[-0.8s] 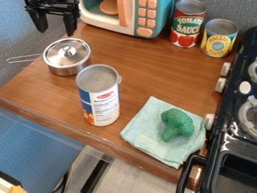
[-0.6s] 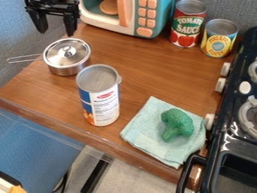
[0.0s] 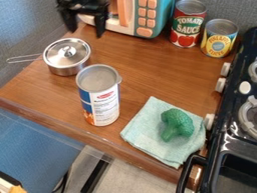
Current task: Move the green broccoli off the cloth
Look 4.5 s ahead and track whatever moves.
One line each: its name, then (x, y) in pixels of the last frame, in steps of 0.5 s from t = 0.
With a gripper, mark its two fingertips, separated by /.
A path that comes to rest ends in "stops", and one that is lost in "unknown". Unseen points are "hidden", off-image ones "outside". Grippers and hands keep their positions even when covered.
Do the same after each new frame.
green toy broccoli: (177, 125) (177, 125) (177, 125) (177, 125) (177, 125) (171, 119) (165, 114) (128, 84) (92, 55) (63, 31)
black robot gripper: (73, 32)/(99, 37) (117, 35)/(147, 46) (140, 71)/(169, 89) (155, 110)/(184, 134) (157, 119)/(186, 144) (145, 121)/(173, 144) (144, 127)/(157, 138) (109, 100)/(122, 109) (74, 74)/(87, 80) (46, 53)/(59, 56)

